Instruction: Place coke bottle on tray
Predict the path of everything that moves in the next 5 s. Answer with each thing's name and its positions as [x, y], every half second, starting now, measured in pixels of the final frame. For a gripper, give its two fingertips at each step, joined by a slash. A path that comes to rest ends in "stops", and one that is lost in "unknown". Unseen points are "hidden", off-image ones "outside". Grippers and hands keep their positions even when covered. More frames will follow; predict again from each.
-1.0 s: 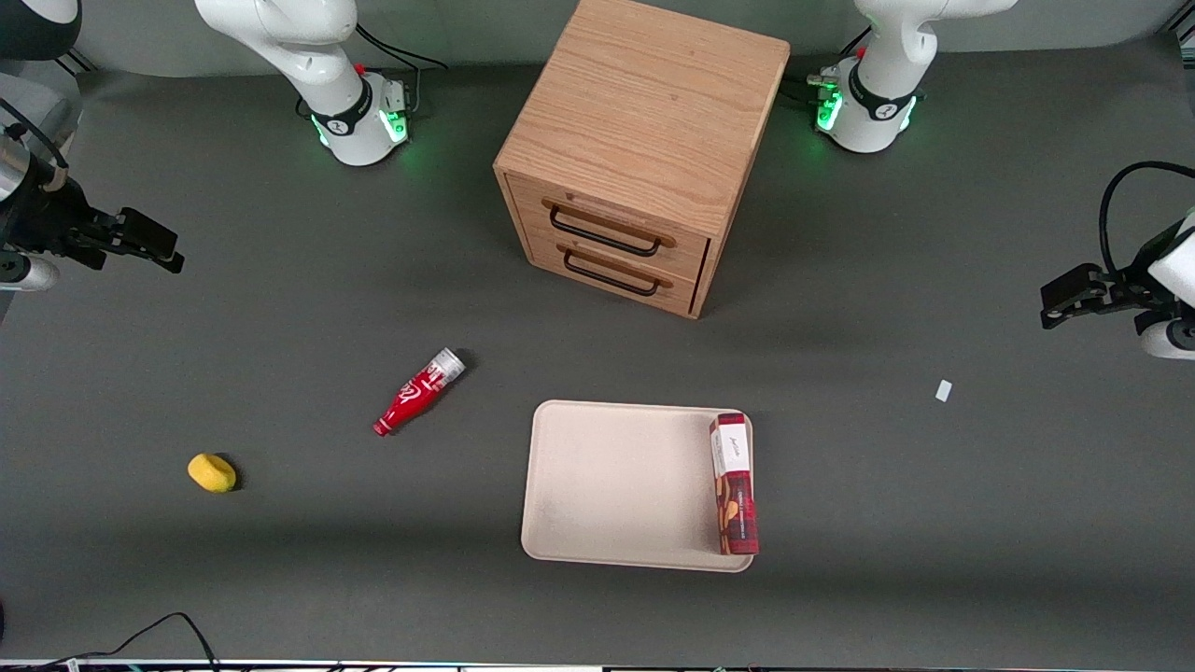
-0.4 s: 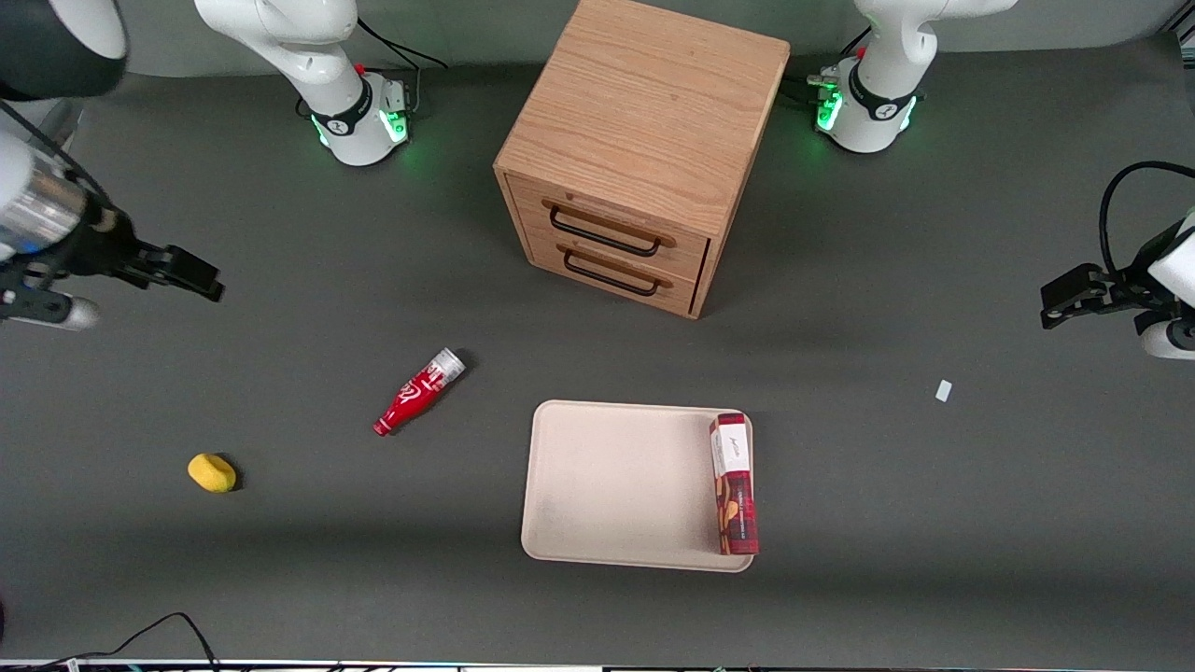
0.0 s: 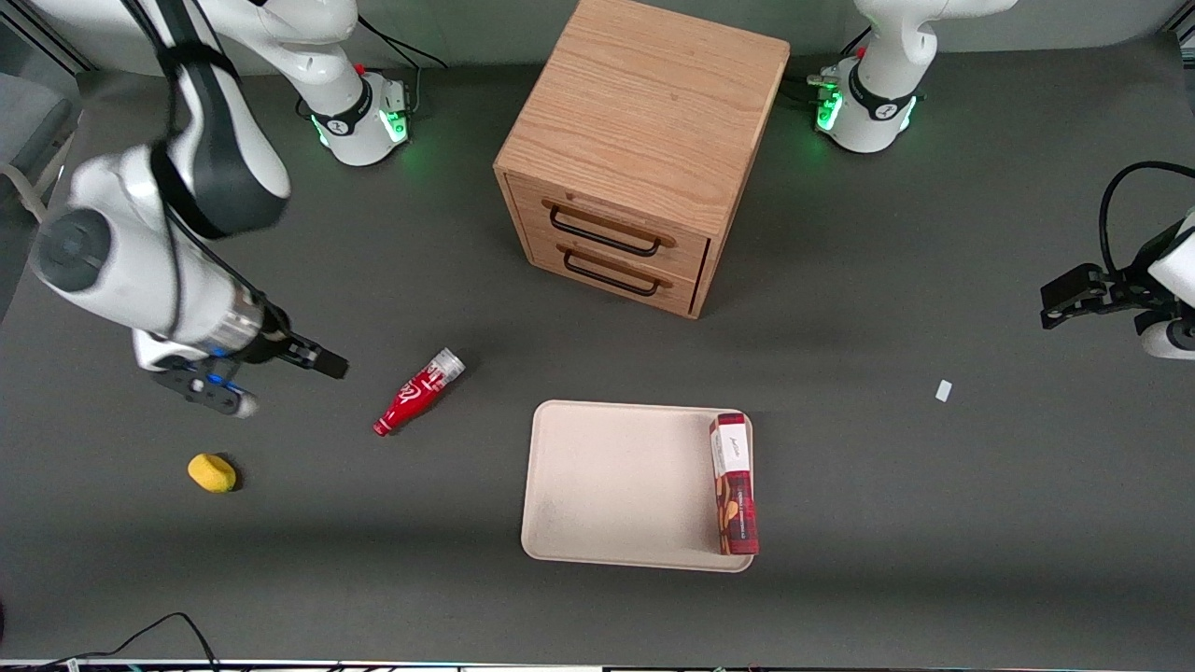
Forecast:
red coke bottle: [420, 390] [420, 390] [421, 392] [421, 394] [419, 402] [408, 449] [492, 459] [553, 465] stops
gripper: [293, 348]/[343, 370] [370, 361]/[407, 392] [401, 371]/[432, 403] [419, 374]/[441, 399] [420, 387]/[439, 404] [404, 433]/[430, 447] [504, 454]/[537, 455] [540, 457]/[569, 456] [543, 456]/[571, 455] [537, 459]/[572, 458] [532, 461]/[575, 460]

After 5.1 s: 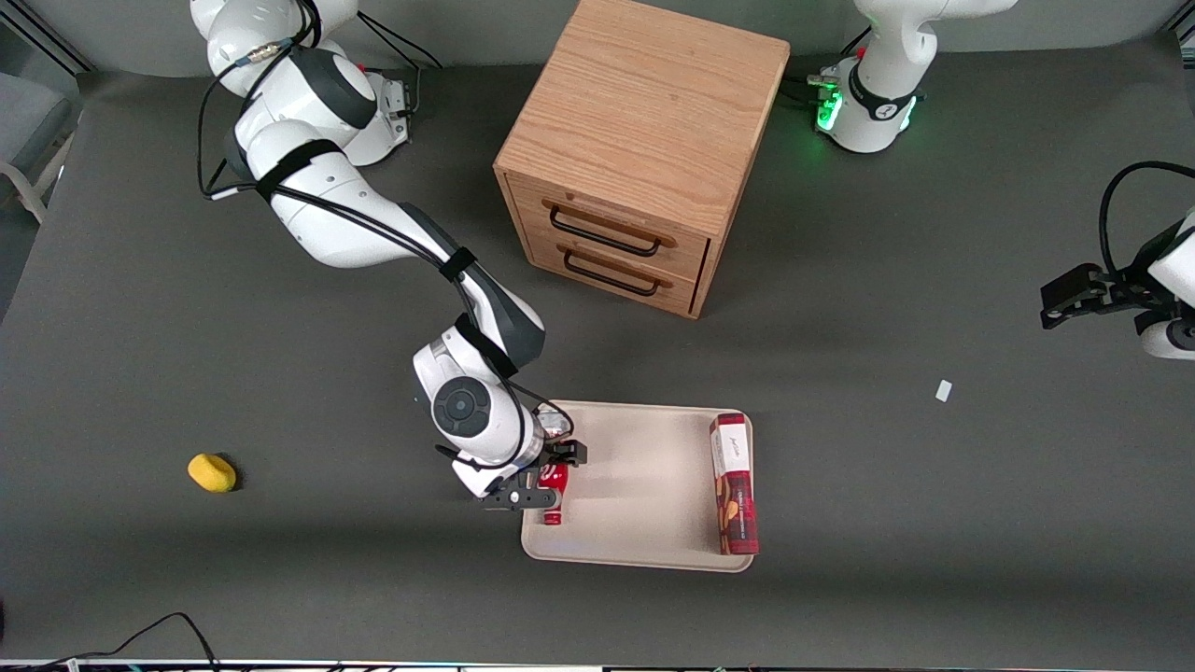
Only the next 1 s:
red coke bottle: [555, 465] [566, 465] [582, 465]
gripper: [529, 463]/[576, 462] [451, 476]/[506, 479] [271, 456]/[334, 454]

